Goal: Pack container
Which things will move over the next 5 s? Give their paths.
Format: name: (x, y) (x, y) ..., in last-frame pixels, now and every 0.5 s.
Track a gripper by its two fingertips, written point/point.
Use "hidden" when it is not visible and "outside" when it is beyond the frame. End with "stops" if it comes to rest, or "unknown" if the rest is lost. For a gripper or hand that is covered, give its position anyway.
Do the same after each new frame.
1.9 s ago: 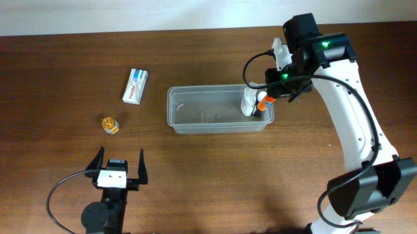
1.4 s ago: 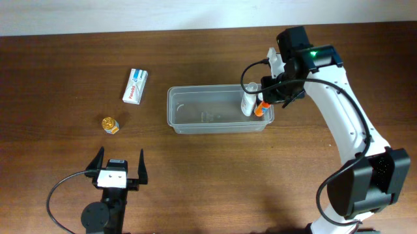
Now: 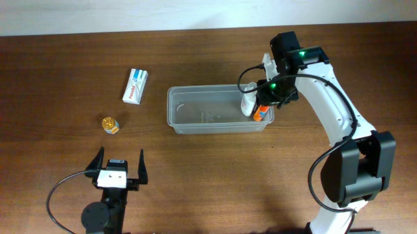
robot's left gripper: (104, 148)/(140, 150) (104, 148)/(140, 150) (104, 148)/(140, 150) (104, 148)/(140, 150) (104, 148)/(140, 150) (104, 148)/(140, 150) (104, 148)/(140, 150) (104, 148)/(140, 150) (97, 141)/(136, 144) (84, 114)/(126, 121) (87, 75)/(125, 83)
robot's right gripper: (261, 103)/(268, 102) (261, 103)/(268, 102) (260, 107)/(266, 107) (257, 108)/(268, 107) (260, 94)/(274, 93) (317, 75)/(347, 82) (353, 86)/(383, 102) stops

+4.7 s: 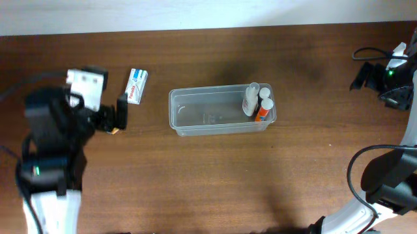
white Panadol box: (135, 86) (135, 86) (135, 86) (135, 86) (135, 86) (135, 86) (135, 86) (135, 86) (135, 86) (132, 77) (139, 71)
robot's left gripper: (84, 87)/(124, 95) (95, 74)/(130, 79) (109, 68)/(139, 76) (121, 77)/(147, 85) (125, 84)/(150, 93) (124, 84)/(149, 92) (126, 87)/(150, 95) (129, 87)/(144, 92) (131, 88)/(142, 92) (128, 81)/(140, 85) (129, 71)/(141, 75)

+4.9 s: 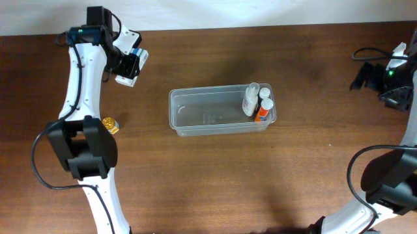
white Panadol box: (132, 67) (167, 86) (187, 99) (207, 111) (214, 115) (214, 112) (213, 118) stops
robot's left gripper: (127, 69)/(139, 73) (161, 86)/(169, 92) (204, 109)/(210, 119) (209, 111)/(213, 121) (210, 108)/(213, 118) (209, 104)/(212, 115) (207, 98)/(212, 120) (209, 74)/(219, 98) (189, 62)/(211, 90) (135, 75)/(168, 87) (112, 89)/(147, 91)

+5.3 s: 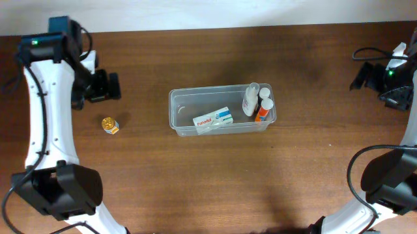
robot's left gripper: (84, 106)/(119, 98) (100, 116)/(129, 104) (86, 122)/(118, 111) (94, 136)/(124, 125) (94, 130)/(123, 119) (96, 131)/(124, 121) (96, 129)/(124, 118) (99, 130)/(124, 120) (99, 128)/(124, 119) (101, 131)/(126, 122) (105, 130)/(122, 123)

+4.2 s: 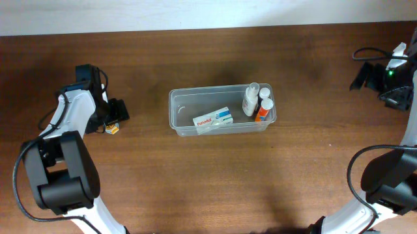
robot's left gripper: (99, 128)/(124, 119) (103, 130)/(124, 122) (106, 129)/(121, 123) (107, 129)/(121, 124) (108, 128)/(119, 124) (108, 129)/(119, 124) (103, 120)/(114, 116) (122, 106)/(135, 103) (174, 95)/(187, 97) (188, 94)/(200, 96) (188, 108)/(200, 110)

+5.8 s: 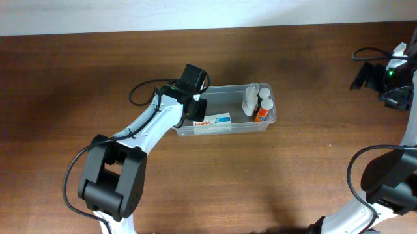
robot's left gripper: (188, 110)/(199, 112) (184, 114)/(195, 116) (181, 114)/(200, 117) (184, 88)/(211, 94) (163, 88)/(199, 96) (144, 108)/(184, 117) (149, 114)/(187, 123) (140, 138)/(175, 146) (123, 143)/(156, 145) (113, 149)/(147, 149) (114, 148)/(149, 151)

